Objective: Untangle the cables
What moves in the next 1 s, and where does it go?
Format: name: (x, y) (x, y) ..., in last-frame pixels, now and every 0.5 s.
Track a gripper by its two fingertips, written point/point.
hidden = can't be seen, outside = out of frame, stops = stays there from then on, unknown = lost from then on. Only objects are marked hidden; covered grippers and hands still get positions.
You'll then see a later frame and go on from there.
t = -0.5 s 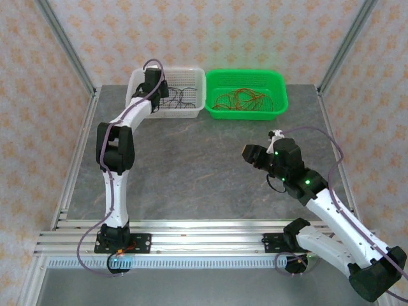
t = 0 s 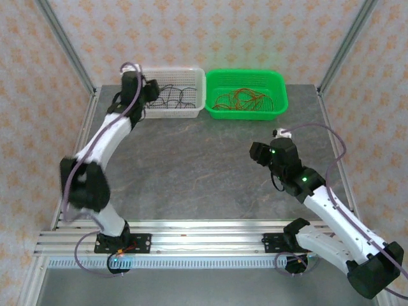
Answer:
robot's left gripper: (137, 88)/(152, 84) (104, 145)/(123, 136) (107, 148)/(127, 140)
robot's right gripper: (255, 145)/(267, 148) (289, 151)/(304, 157) (281, 146)/(294, 149)

